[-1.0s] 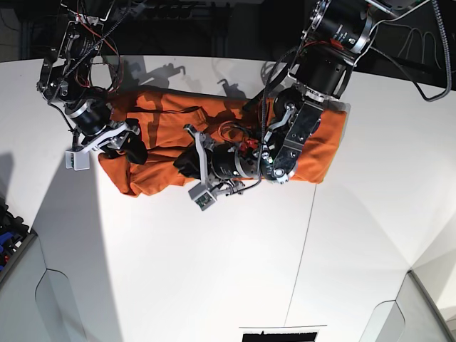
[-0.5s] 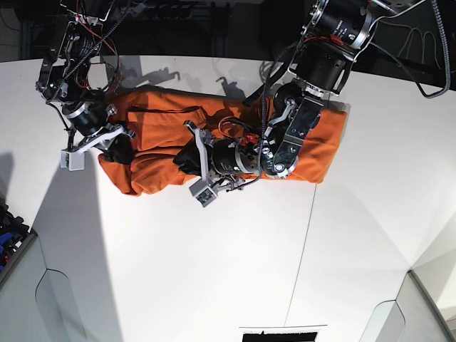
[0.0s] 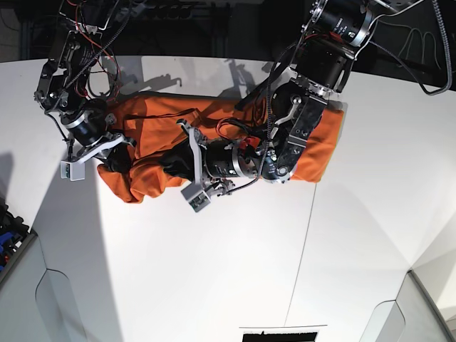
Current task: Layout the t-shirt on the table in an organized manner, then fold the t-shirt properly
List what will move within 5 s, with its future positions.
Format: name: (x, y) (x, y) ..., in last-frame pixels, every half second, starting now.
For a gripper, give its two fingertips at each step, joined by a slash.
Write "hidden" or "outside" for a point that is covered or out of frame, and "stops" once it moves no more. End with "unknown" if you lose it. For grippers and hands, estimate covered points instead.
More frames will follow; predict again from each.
orange t-shirt: (218, 145) (194, 146) (175, 147) (179, 151) (191, 148) (199, 139) (197, 138) (198, 140) (209, 147) (225, 146) (223, 144)
robot's left gripper: (162, 168)/(156, 160) (172, 183)/(166, 174) (256, 214)/(248, 207) (269, 157)/(261, 152) (253, 153)/(246, 148) (277, 163)/(270, 159) (298, 192)/(291, 186) (206, 137)/(200, 128) (229, 170)/(222, 164) (201, 171)/(195, 163) (214, 180)/(208, 171)
robot's right gripper: (122, 176)/(121, 176) (88, 175)/(87, 175) (64, 180)/(63, 179) (92, 196)/(91, 196) (222, 174)/(221, 175) (244, 179)/(220, 190) (163, 245)/(163, 245) (179, 216)/(179, 216) (188, 192)/(188, 192) (204, 152)/(204, 152) (178, 169)/(178, 169)

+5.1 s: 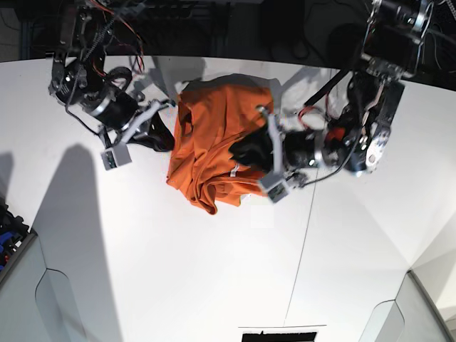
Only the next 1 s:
robot's left gripper: (229, 162)/(223, 152) (308, 69)/(303, 59) outside
robot's right gripper: (170, 159)/(170, 159) (151, 60)/(151, 60) outside

